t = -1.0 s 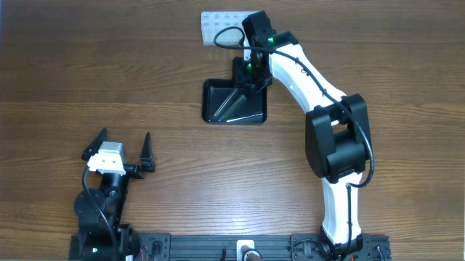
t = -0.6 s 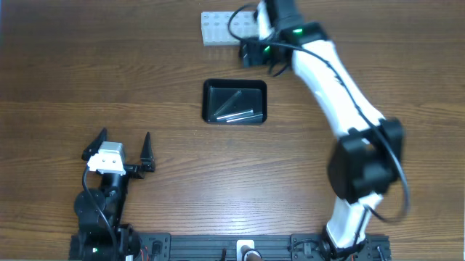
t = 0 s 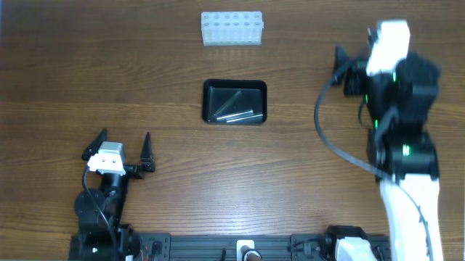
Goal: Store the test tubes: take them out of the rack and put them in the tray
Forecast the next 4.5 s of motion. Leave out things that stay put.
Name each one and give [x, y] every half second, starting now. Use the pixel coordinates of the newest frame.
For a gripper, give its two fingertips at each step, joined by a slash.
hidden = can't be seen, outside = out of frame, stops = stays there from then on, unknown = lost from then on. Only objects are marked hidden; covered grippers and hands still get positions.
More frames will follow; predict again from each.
robot's right gripper: [341, 49]/[389, 46] [345, 105]/[390, 108] [333, 115]/[373, 120] [331, 125]/[369, 132] [330, 132]/[369, 138] stops

